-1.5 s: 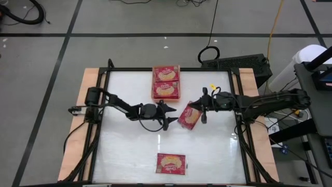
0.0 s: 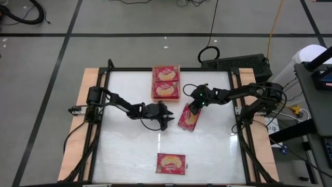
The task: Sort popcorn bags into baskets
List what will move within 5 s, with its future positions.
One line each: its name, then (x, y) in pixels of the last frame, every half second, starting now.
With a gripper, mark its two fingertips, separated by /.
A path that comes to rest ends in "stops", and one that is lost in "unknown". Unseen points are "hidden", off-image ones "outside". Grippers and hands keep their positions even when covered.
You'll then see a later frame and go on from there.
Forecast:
red popcorn bag: (190, 117) (187, 112) (184, 107) (179, 103) (166, 102) (161, 103) (162, 90) (163, 77) (163, 70) (165, 70) (167, 72)
robot's left gripper: (173, 114)/(174, 119) (174, 109)/(175, 114) (174, 98)/(176, 106) (173, 106)/(173, 107) (153, 102)/(153, 103) (148, 105)/(148, 106) (145, 89)/(148, 95) (140, 88)/(143, 94) (143, 89)/(146, 96) (143, 89)/(146, 96) (146, 97)/(148, 104)
robot's right gripper: (188, 107)/(188, 107) (186, 97)/(186, 97) (186, 95)/(186, 95) (185, 98)/(185, 98) (178, 102)/(179, 95) (161, 103)/(162, 99) (166, 89)/(166, 89) (169, 64)/(169, 63) (168, 62)/(168, 62) (170, 63)/(171, 62) (173, 61)/(177, 58)

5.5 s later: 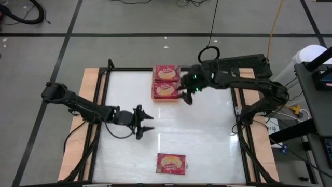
red popcorn bag: (171, 164) (171, 164) (172, 164) (174, 162) (174, 153) (172, 144) (169, 131) (162, 116) (163, 108) (169, 105) (170, 102)
robot's left gripper: (154, 118)/(154, 128) (157, 145)/(156, 153) (161, 153)/(160, 164) (163, 155)/(163, 156) (164, 145)/(164, 145) (167, 136)/(167, 137) (157, 112)/(158, 120) (148, 99)/(150, 106) (150, 99)/(153, 107) (155, 105)/(157, 114) (160, 103)/(161, 112)
robot's right gripper: (175, 96)/(176, 90) (182, 122)/(182, 115) (184, 133)/(185, 126) (183, 141)/(183, 133) (173, 148)/(174, 141) (173, 143)/(173, 141) (172, 130)/(172, 130) (166, 116)/(166, 116) (168, 109)/(168, 108) (173, 104)/(173, 103) (174, 101)/(174, 100)

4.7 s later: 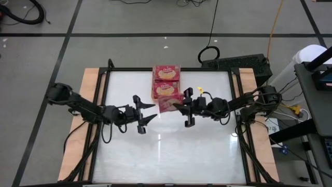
red popcorn bag: (171, 103) (169, 100) (167, 97) (164, 91) (163, 83) (166, 85) (166, 89) stops
robot's left gripper: (156, 105)/(157, 114) (162, 100)/(164, 109) (164, 100)/(165, 101) (150, 95)/(151, 96) (151, 82)/(151, 83) (154, 83)/(154, 83) (154, 88)/(154, 88) (155, 76)/(156, 83) (158, 86)/(159, 89) (148, 103)/(148, 103) (141, 104)/(141, 105)
robot's right gripper: (174, 103)/(174, 103) (173, 100)/(173, 99) (172, 96)/(172, 95) (181, 101)/(183, 93) (194, 115)/(194, 107) (195, 117)/(195, 110) (195, 117)/(195, 110) (195, 117)/(195, 110) (196, 114)/(197, 111) (198, 115)/(198, 115) (200, 113)/(200, 113)

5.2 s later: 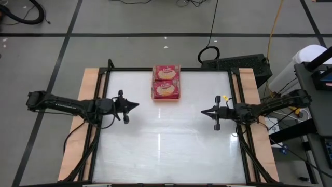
robot's left gripper: (139, 104)/(139, 105) (137, 108)/(137, 108) (136, 106)/(136, 107) (135, 106)/(135, 107) (135, 108)/(135, 108) (134, 112)/(134, 112) (131, 111)/(131, 111) (132, 109)/(132, 110) (132, 106)/(132, 106) stops
robot's right gripper: (201, 113)/(201, 113) (203, 112)/(203, 112) (208, 107)/(208, 107) (208, 110)/(208, 110) (208, 106)/(208, 106) stops

